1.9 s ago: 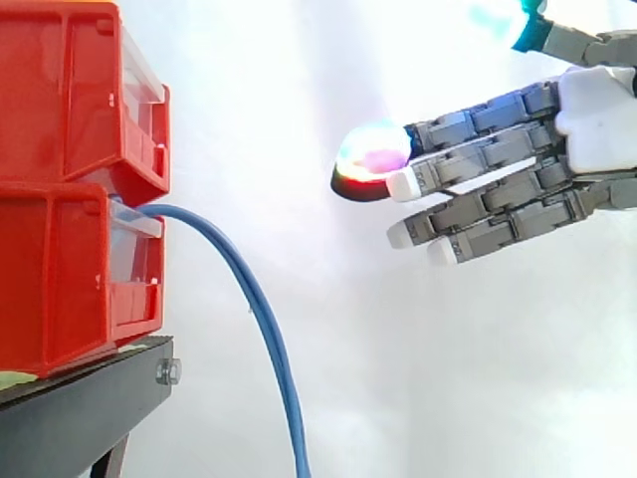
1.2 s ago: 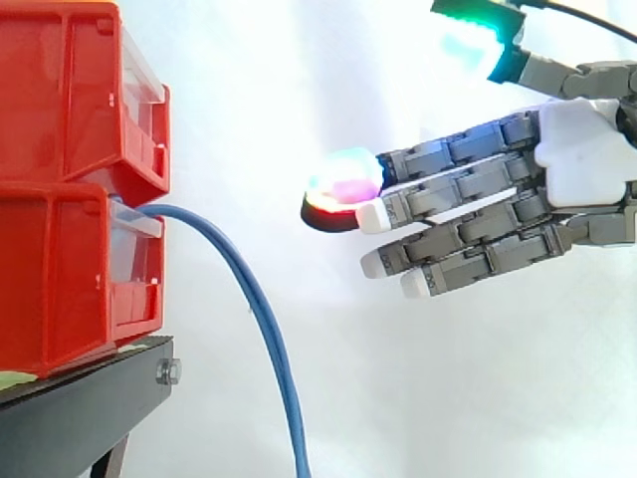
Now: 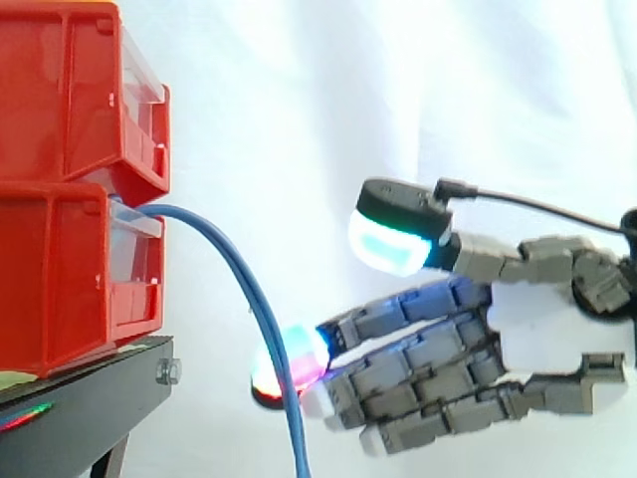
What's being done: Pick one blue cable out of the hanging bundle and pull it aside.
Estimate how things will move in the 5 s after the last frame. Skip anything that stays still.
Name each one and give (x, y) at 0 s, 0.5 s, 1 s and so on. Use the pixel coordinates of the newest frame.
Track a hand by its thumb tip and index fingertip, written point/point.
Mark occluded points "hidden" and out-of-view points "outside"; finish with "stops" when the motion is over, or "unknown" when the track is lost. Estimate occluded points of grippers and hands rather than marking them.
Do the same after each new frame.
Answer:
blue cable: (256, 297) (252, 302) (256, 302) (267, 296) (280, 287) (315, 255) (352, 237) (374, 203) (368, 176) (377, 146) (385, 143)
blue cable: (259, 299) (255, 302) (258, 301) (270, 295) (284, 288) (321, 256) (356, 234) (377, 199) (355, 170) (273, 294) (240, 334)
blue cable: (253, 299) (243, 302) (245, 301) (258, 294) (272, 287) (299, 253) (339, 234) (368, 204) (357, 173) (357, 141) (366, 141)
clear plastic bin flap: (135, 243) (135, 243) (135, 243) (135, 243) (135, 243) (135, 243) (135, 243) (135, 243) (144, 299) (134, 319) (131, 321)
five-fingered robot hand: (380, 251)/(284, 364) (338, 295)/(235, 411) (313, 296)/(217, 406) (314, 281)/(229, 376) (322, 275)/(247, 353) (342, 221)/(277, 293) (352, 185)/(304, 252) (363, 153)/(322, 210) (376, 145)/(328, 177) (394, 145)/(348, 162) (392, 129)/(354, 161)

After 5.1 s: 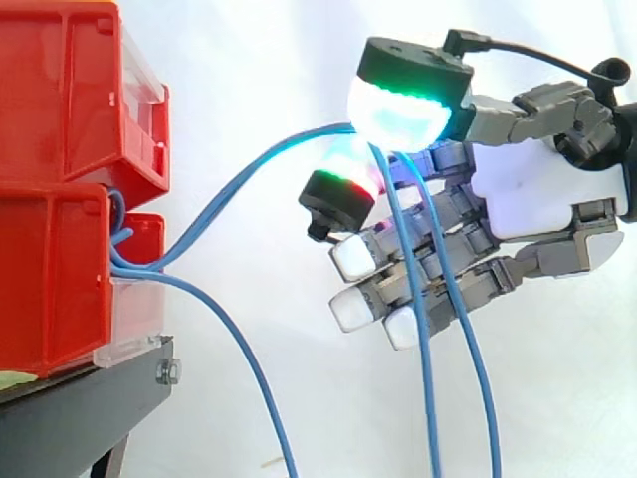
blue cable: (386, 143) (379, 148) (402, 170) (408, 154) (400, 159) (400, 160) (403, 155) (409, 152) (416, 162) (413, 189) (401, 213)
blue cable: (237, 336) (234, 337) (233, 337) (233, 337) (227, 338) (192, 336) (152, 331) (172, 342) (203, 348) (211, 338) (208, 337)
blue cable: (368, 142) (377, 147) (395, 166) (378, 181) (283, 290) (261, 330) (260, 328) (242, 331) (215, 335) stops
five-fingered robot hand: (390, 125)/(354, 161) (380, 96)/(364, 171) (382, 133)/(372, 181) (402, 137)/(390, 175) (399, 106)/(387, 182) (393, 110)/(389, 183) (389, 131)/(394, 177) (389, 130)/(396, 173) (391, 140)/(401, 181) (395, 168)/(404, 208) (396, 193)/(403, 233)

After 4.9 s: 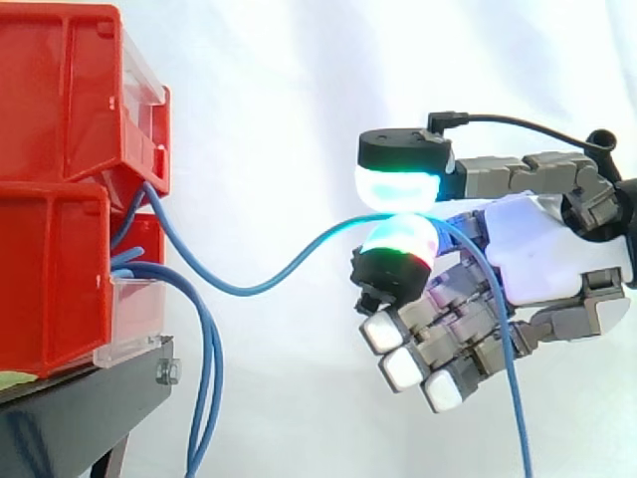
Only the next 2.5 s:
blue cable: (401, 214) (402, 209) (403, 204) stops
five-fingered robot hand: (396, 194)/(403, 234) (395, 189)/(404, 228) (394, 184)/(405, 224) (394, 181)/(408, 220) stops

